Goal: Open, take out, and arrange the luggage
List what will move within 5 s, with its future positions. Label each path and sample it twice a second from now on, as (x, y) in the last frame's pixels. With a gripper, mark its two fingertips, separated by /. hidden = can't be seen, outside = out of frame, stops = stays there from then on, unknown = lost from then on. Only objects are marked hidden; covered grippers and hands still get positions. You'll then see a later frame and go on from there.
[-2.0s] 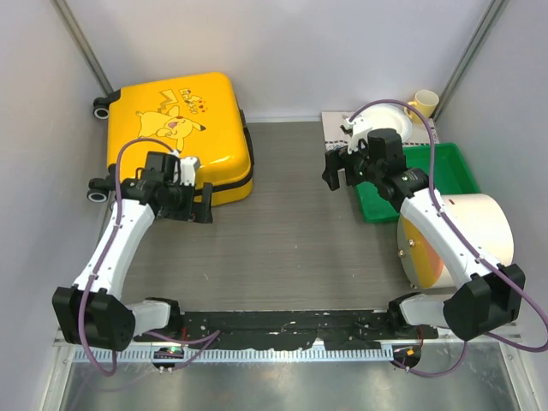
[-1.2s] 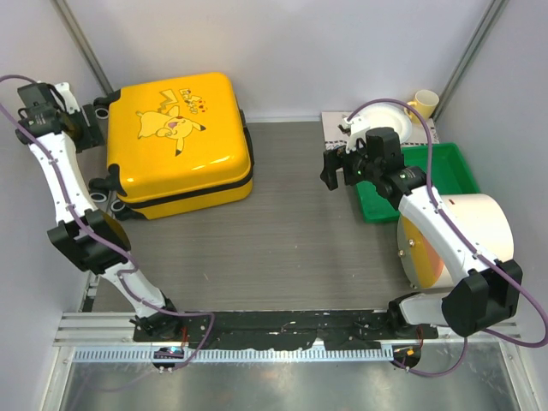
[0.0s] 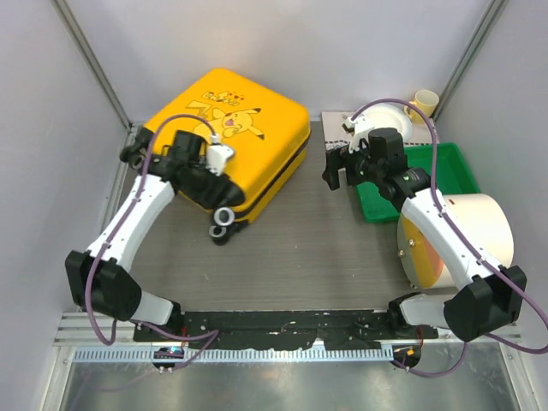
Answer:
yellow Pikachu suitcase: (225, 149) (244, 153) (244, 153) (244, 153) (235, 157) (233, 159) (233, 157) (234, 153) stops
robot's left gripper: (199, 193)/(213, 203) (155, 171)/(182, 173) (155, 187)/(178, 190) (163, 191)/(178, 193) (164, 204)/(179, 206) (170, 222)/(187, 219) (164, 201)/(192, 199) (134, 188)/(154, 184) (130, 166)/(146, 169) (127, 179)/(147, 180) (132, 187)/(152, 185)
robot's right gripper: (324, 175)/(351, 165) (316, 186)/(342, 174) (293, 206)/(317, 193) (284, 210)/(309, 202) (277, 198)/(303, 191) (287, 204)/(306, 196) (302, 181)/(316, 169) (307, 163)/(319, 152) (304, 164)/(322, 151) (253, 183)/(272, 164) (214, 240)/(232, 220)

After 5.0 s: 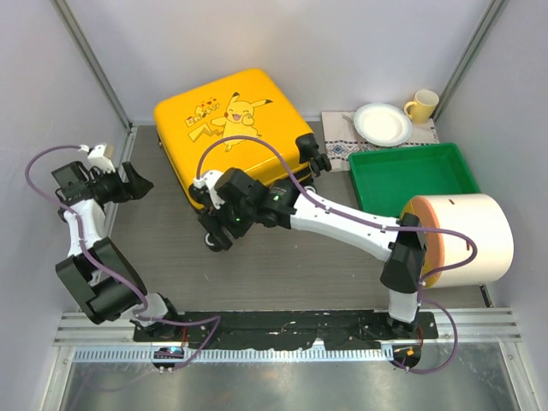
yellow Pikachu suitcase: (235, 149) (235, 149) (235, 157) (235, 171) (232, 168) (224, 158) (220, 154) stops
robot's left gripper: (131, 186)/(151, 184) (125, 181)/(146, 177) (123, 177)/(143, 173) (114, 145)/(130, 142) (133, 191)/(147, 188) (151, 221)/(158, 221) (158, 217)/(163, 217) (157, 208)/(162, 207) (159, 204)/(164, 203) (159, 201)/(163, 200) (162, 199)/(162, 199)
robot's right gripper: (217, 240)/(234, 220) (197, 223)/(219, 205) (208, 224)/(222, 211) (292, 246)/(295, 226) (299, 210)/(303, 194) (290, 203)/(294, 187) (283, 204)/(288, 188) stops

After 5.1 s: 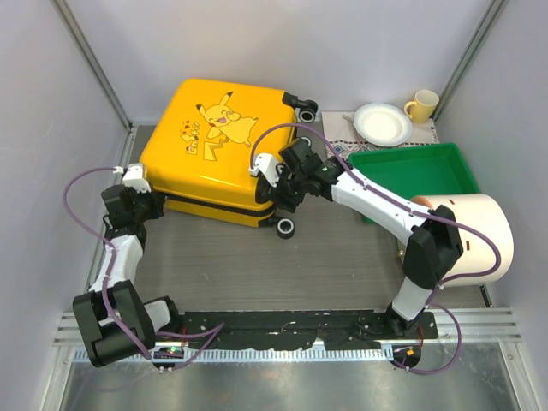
yellow Pikachu suitcase: (218, 154) (228, 152) (233, 151) (236, 150) (239, 148) (238, 148) (232, 155) (230, 158) (228, 161) (227, 167) (228, 171)
robot's left gripper: (161, 199)/(161, 199) (152, 193)/(152, 193) (158, 170)/(158, 170) (175, 138)/(175, 138) (184, 112)/(185, 113) (132, 120)/(152, 119) (120, 186)/(143, 173) (133, 201)/(152, 186) (142, 212)/(160, 197) (142, 134)/(162, 126) (122, 121)/(146, 113)
robot's right gripper: (281, 204)/(288, 189) (294, 199)/(300, 184) (302, 196)/(307, 180) (306, 194)/(310, 178) (309, 192)/(313, 176) (304, 196)/(309, 180) (247, 236)/(255, 210) (322, 119)/(338, 111) (325, 141)/(333, 137) (288, 215)/(293, 207) (275, 206)/(281, 193)

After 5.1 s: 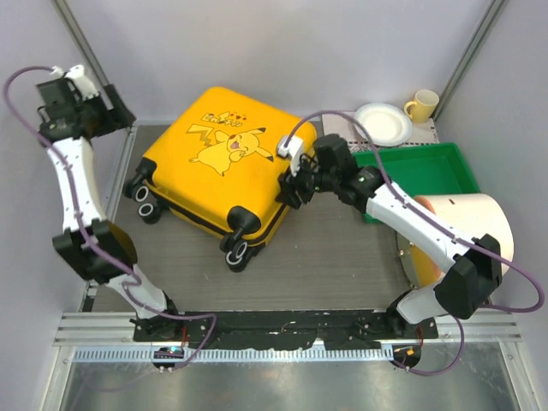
yellow Pikachu suitcase: (228, 171) (228, 171) (228, 167) (224, 155) (218, 154) (212, 155) stops
robot's left gripper: (112, 124)/(137, 116) (142, 196)/(163, 189) (140, 194)/(158, 184) (129, 143)/(150, 136) (129, 167)/(150, 185) (135, 186)/(144, 208) (138, 193)/(142, 210) stops
robot's right gripper: (277, 198)/(285, 186) (316, 106)/(328, 103) (308, 133)/(316, 131) (304, 165)/(319, 158) (290, 187)/(301, 174) (277, 201)/(285, 186) (296, 182)/(306, 167) (303, 185)/(307, 168) (288, 164)/(292, 152) (281, 170)/(285, 158) (285, 171)/(289, 160)

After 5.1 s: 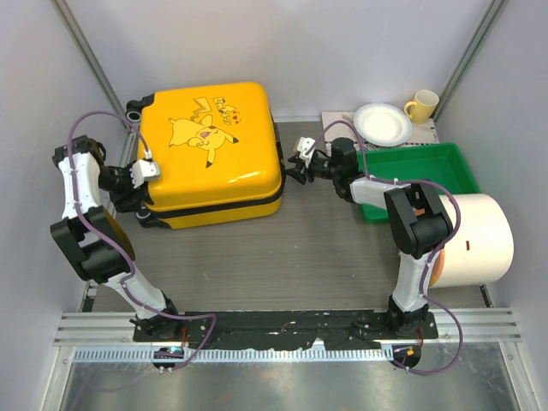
robot's right gripper: (285, 171)/(289, 160) (292, 169)/(297, 158) (288, 176)/(293, 166) (285, 172)/(289, 164) (282, 169)/(285, 161) (280, 164)/(282, 160) (284, 171)/(284, 170) (285, 173)/(289, 164) (283, 165)/(287, 157) (281, 166)/(284, 161) (280, 165)/(283, 159)

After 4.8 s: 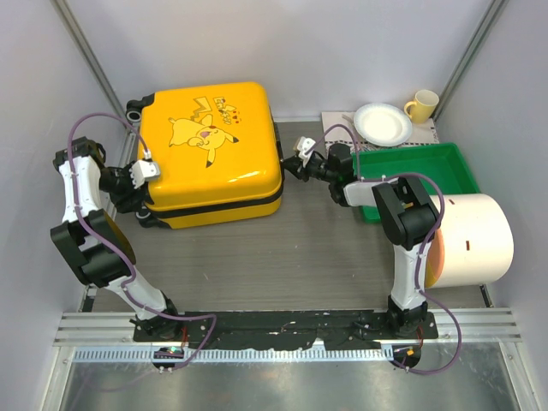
robot's right gripper: (281, 165)/(282, 162) (281, 162)/(281, 161) (288, 170)/(288, 169) (289, 186)/(289, 186) (276, 231)/(278, 213) (295, 205)/(300, 189) (296, 191)/(299, 174) (294, 199)/(293, 185) (289, 192)/(288, 182) (292, 192)/(293, 191) (289, 191)/(289, 191)

